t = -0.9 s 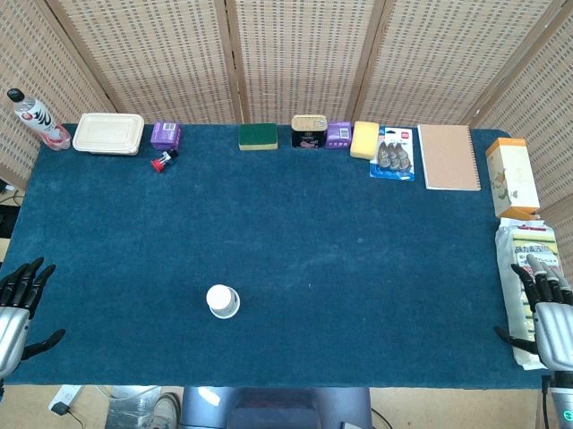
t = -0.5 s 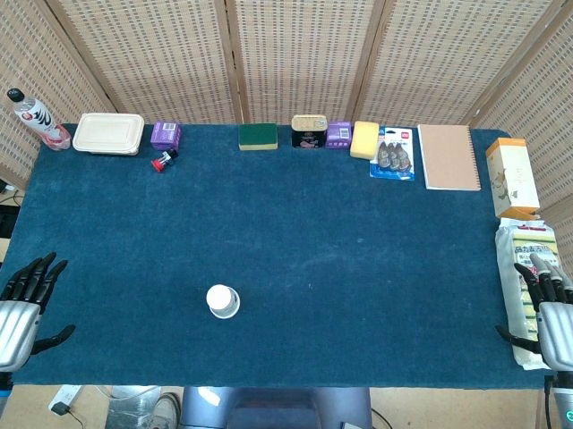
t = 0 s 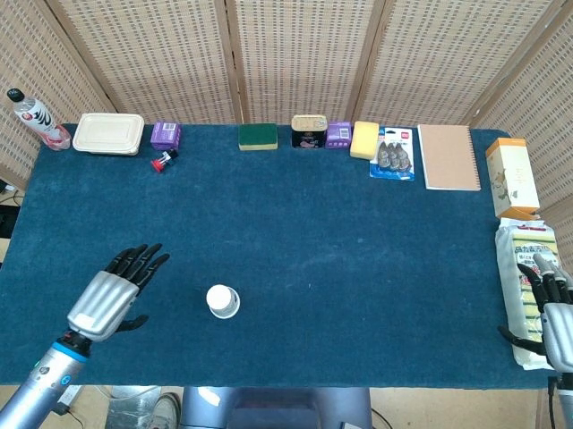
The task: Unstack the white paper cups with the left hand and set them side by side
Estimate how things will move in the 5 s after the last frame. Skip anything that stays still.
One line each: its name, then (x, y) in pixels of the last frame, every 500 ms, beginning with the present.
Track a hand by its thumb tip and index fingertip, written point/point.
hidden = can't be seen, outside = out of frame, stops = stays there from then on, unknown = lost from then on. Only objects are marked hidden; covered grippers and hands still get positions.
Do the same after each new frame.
white paper cup: (223, 300) (223, 300) (223, 300) (223, 300) (223, 300) (219, 296) (198, 285) (182, 288) (182, 292) (188, 292) (190, 293)
left robot hand: (147, 317)/(168, 256) (192, 314)/(221, 265) (204, 315)/(229, 274) (208, 315)/(230, 279) (209, 312)/(228, 278) (204, 310)/(223, 274) (180, 301)/(196, 263) (165, 303)/(179, 264) (166, 305)/(180, 267) (173, 305)/(187, 267) (175, 305)/(189, 266)

